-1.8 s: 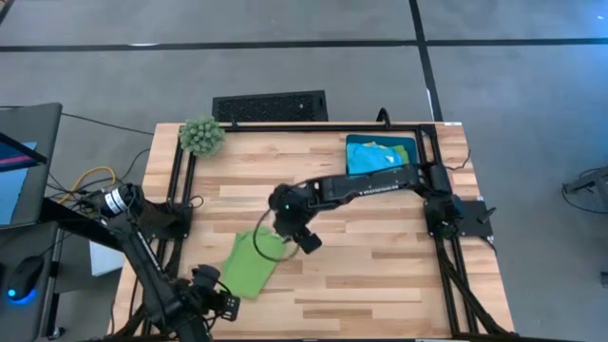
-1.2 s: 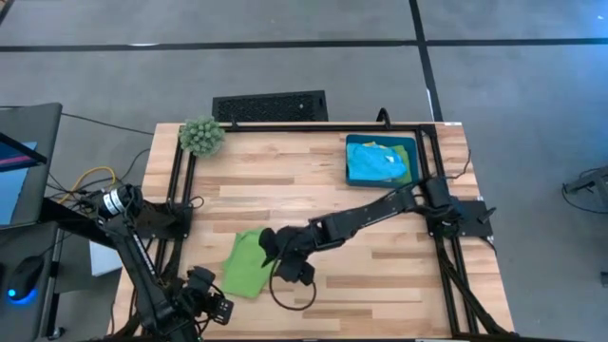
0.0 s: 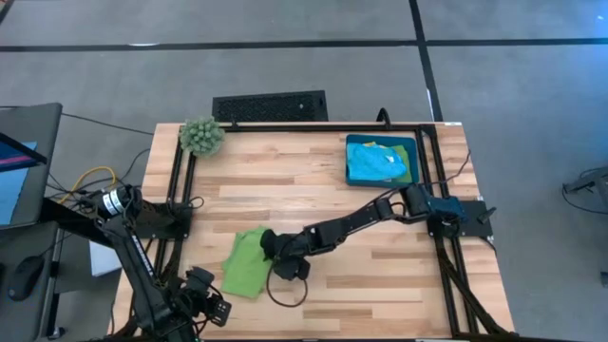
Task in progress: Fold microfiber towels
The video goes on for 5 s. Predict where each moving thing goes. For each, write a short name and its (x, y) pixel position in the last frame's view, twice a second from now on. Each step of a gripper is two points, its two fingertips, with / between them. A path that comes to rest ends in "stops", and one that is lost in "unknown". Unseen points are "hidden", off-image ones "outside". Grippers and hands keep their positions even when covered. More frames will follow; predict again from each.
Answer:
green microfiber towel: (252, 261) (251, 260) (250, 258) (251, 255) (261, 250) (281, 234) (302, 189) (345, 149) (363, 131) (378, 126) (375, 139)
robot's left gripper: (210, 294)/(220, 298) (210, 294)/(220, 298) (210, 294)/(220, 299) (211, 294)/(220, 298) (211, 294)/(220, 298) (218, 288)/(228, 293) (240, 264)/(249, 271) (258, 235)/(267, 242) (273, 210)/(281, 218) (278, 193)/(286, 201) (278, 191)/(285, 199)
robot's right gripper: (273, 268)/(263, 261) (272, 258)/(263, 251) (271, 253)/(268, 251) (270, 248)/(270, 247) (271, 243)/(271, 243) (279, 225)/(279, 225) (301, 177)/(301, 177) (351, 128)/(351, 128) (375, 113)/(375, 113) (387, 107)/(387, 107) (382, 124)/(383, 124)

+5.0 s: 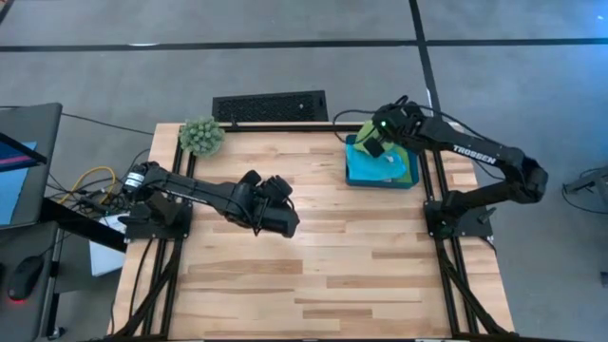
green microfiber towel: (375, 139) (376, 146) (375, 153) (378, 157) stops
robot's right gripper: (382, 124)/(383, 124) (391, 137)/(391, 137) (388, 152)/(388, 152) (392, 166)/(391, 163) (392, 169)/(390, 158) (377, 179)/(372, 166) (372, 174)/(367, 163) (357, 167)/(357, 166) (352, 165)/(351, 164) (357, 164)/(355, 155) (361, 162)/(361, 149)

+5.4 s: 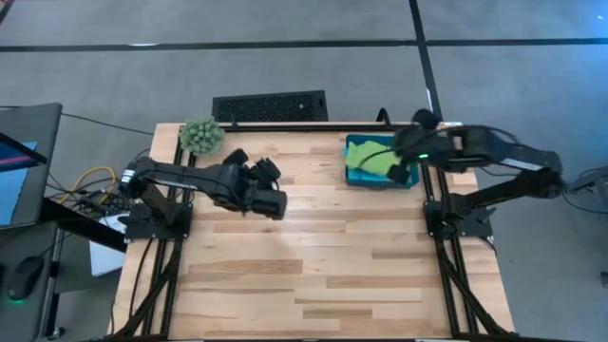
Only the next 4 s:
robot's left gripper: (265, 176)/(266, 177) (239, 161)/(239, 161) (218, 165)/(218, 165) (212, 167)/(212, 167) (223, 176)/(223, 176) (235, 184)/(235, 184) (232, 177)/(232, 177) stops
robot's right gripper: (387, 143)/(389, 139) (416, 155)/(416, 155) (422, 160)/(422, 160) (403, 167)/(403, 167) (384, 178)/(384, 177) stops

